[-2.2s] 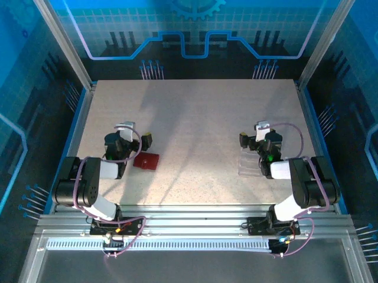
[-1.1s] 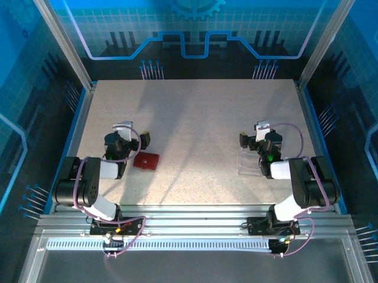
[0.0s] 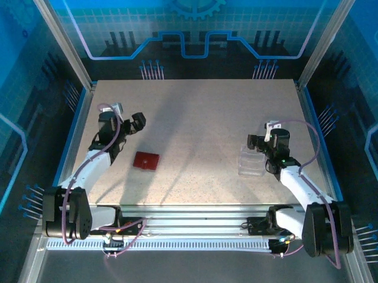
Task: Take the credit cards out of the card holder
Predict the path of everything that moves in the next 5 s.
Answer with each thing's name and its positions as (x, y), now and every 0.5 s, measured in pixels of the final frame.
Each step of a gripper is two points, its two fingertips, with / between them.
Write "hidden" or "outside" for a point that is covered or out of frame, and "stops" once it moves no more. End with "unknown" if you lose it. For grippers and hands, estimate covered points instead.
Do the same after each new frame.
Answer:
clear plastic tray: (251, 160) (251, 160) (252, 160) (252, 160) (253, 160) (252, 160) (252, 159) (246, 157) (221, 147) (202, 138) (200, 138)
robot's left gripper: (123, 122)/(141, 116) (142, 127)/(156, 119) (136, 130)/(152, 124) (133, 132)/(150, 125) (134, 134)/(151, 127) (134, 134)/(150, 127) (134, 134)/(150, 127) (134, 135)/(150, 127) (128, 138)/(146, 131) stops
robot's right gripper: (253, 136)/(274, 137) (258, 148)/(275, 153) (260, 156)/(268, 158) (263, 155)/(266, 155) (263, 152)/(266, 153) (263, 153)/(266, 154) (262, 153)/(265, 154) (259, 154)/(259, 154) (232, 141)/(232, 141) (209, 133)/(209, 133) (211, 134)/(211, 134)

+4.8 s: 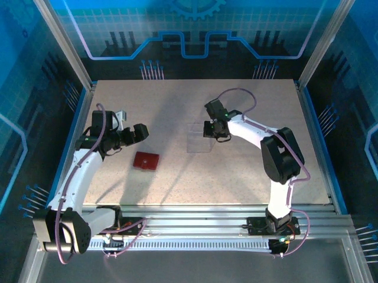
red card holder: (146, 161) (146, 161) (146, 161) (147, 161) (150, 163) (161, 173) (174, 177) (176, 177) (176, 177) (178, 177) (183, 178)
robot's left gripper: (128, 139)/(146, 132) (129, 139)/(146, 132) (131, 144)/(148, 135) (134, 148)/(151, 140) (141, 154)/(158, 146) (151, 166)/(168, 159) (161, 182)/(178, 175) (162, 165)/(175, 159) (166, 170)/(176, 165) (167, 175)/(177, 169) (174, 178)/(184, 173)
robot's right gripper: (210, 134)/(210, 134) (210, 132)/(210, 132) (207, 130)/(210, 130) (207, 121)/(213, 122) (209, 131)/(216, 132) (203, 141)/(209, 141) (199, 161)/(206, 161) (192, 175)/(198, 176) (182, 178)/(188, 180) (182, 175)/(188, 177) (187, 172)/(192, 174)

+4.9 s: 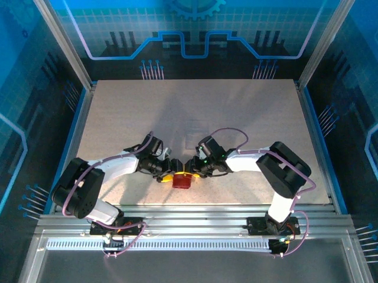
red card holder: (182, 177) (184, 178) (186, 178) (187, 179) (187, 180) (187, 180) (187, 180) (187, 180) (187, 180) (187, 180) (190, 179)
robot's left gripper: (173, 178)/(183, 173) (176, 179)/(187, 174) (177, 171)/(183, 168) (180, 172)/(181, 171) (181, 176)/(182, 175) (181, 176)/(182, 175) (181, 176)/(182, 175) (181, 176)/(182, 175) (180, 176)/(180, 175) (175, 176)/(177, 174) (172, 172)/(177, 169)
robot's right gripper: (186, 172)/(191, 174) (192, 175)/(197, 176) (198, 170)/(205, 170) (190, 171)/(196, 171) (189, 177)/(196, 176) (188, 178)/(196, 178) (187, 180)/(194, 179) (190, 179)/(193, 179) (192, 176)/(192, 176) (201, 176)/(201, 176) (202, 171)/(202, 171)

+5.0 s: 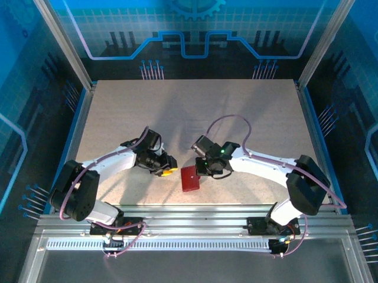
robot's left gripper: (172, 172)/(177, 169) (169, 169)/(175, 166) (165, 167)/(170, 163) (169, 168)/(174, 166) (189, 170)/(192, 168) (201, 175)/(204, 174) (202, 177)/(204, 176) (202, 176)/(205, 175) (196, 169)/(199, 167) (182, 176)/(185, 175) (173, 172)/(176, 171)
robot's right gripper: (202, 171)/(202, 171) (201, 164)/(201, 164) (189, 165)/(189, 165) (190, 165)/(190, 165) (209, 166)/(209, 166) (219, 172)/(222, 172) (214, 166)/(217, 167) (208, 173)/(209, 173) (213, 177)/(214, 177) (212, 179)/(212, 179) (207, 177)/(207, 177)

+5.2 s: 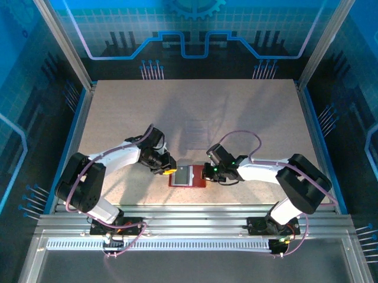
robot's left gripper: (173, 171)/(176, 170) (173, 174)/(176, 172) (178, 173)/(181, 172) (180, 170)/(183, 169) (179, 174)/(182, 173) (179, 177)/(181, 176) (179, 175)/(180, 174) (178, 176)/(179, 175) stops
robot's right gripper: (204, 176)/(204, 176) (205, 175)/(205, 175) (205, 176)/(205, 176) (203, 176)/(203, 176) (197, 173)/(198, 174) (198, 175)/(198, 175) (189, 169)/(191, 170) (186, 172)/(188, 173) stops

